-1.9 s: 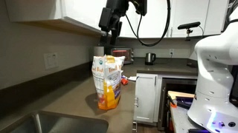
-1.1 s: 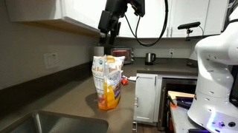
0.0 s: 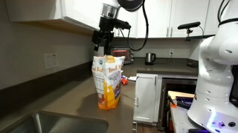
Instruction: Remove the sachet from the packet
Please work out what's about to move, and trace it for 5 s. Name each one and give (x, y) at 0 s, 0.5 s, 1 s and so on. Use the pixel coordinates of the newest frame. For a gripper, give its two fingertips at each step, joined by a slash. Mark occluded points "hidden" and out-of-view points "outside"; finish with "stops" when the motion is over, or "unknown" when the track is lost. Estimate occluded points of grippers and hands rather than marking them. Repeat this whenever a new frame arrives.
gripper: (106, 49)/(96, 51) (110, 51)/(102, 53) (109, 58)/(101, 60) (108, 60)/(102, 63) (110, 60)/(104, 62) (112, 71)/(107, 74) (112, 91)/(109, 97) (109, 101)/(105, 108) (109, 102)/(107, 106) (113, 86)/(113, 86) (115, 71)/(115, 71)

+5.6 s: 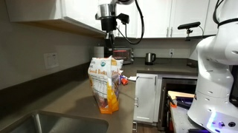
white and orange snack packet: (105, 84) (105, 84) (105, 84) (106, 88) (106, 90) (107, 85) (107, 84) (107, 84) (108, 85) (110, 87) (113, 90)
gripper: (112, 55)/(112, 55) (110, 61)/(109, 63) (107, 82)/(103, 87) (112, 94)/(109, 103) (112, 100)/(110, 107) (112, 90)/(111, 93) (110, 69)/(110, 69) (108, 56)/(107, 56) (112, 66)/(110, 69) (119, 88)/(116, 95) (127, 101)/(125, 110)

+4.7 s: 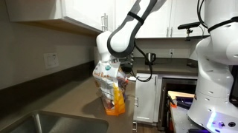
white and orange snack packet: (112, 88) (115, 92) (111, 88) (112, 82) (112, 82) (113, 81) (116, 81) (119, 82) stops
small pink and white sachet: hidden hidden hidden hidden hidden hidden (103, 50) (103, 41) (105, 36) (113, 45) (117, 57)
gripper: (123, 95)/(120, 103) (127, 103)/(125, 111) (122, 97)/(120, 101) (116, 82)/(116, 82) (113, 72)/(113, 72) (110, 62)/(110, 62) (107, 53)/(107, 53) (103, 41)/(103, 41) (106, 36)/(106, 36) (116, 45)/(116, 45) (119, 60)/(119, 60)

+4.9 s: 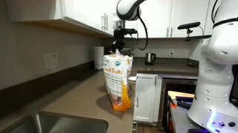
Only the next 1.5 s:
small pink and white sachet: (117, 57) hidden hidden (109, 85)
gripper: (119, 56)/(119, 56) (119, 68)/(119, 68) (119, 72)/(118, 73) (119, 70)/(115, 73)

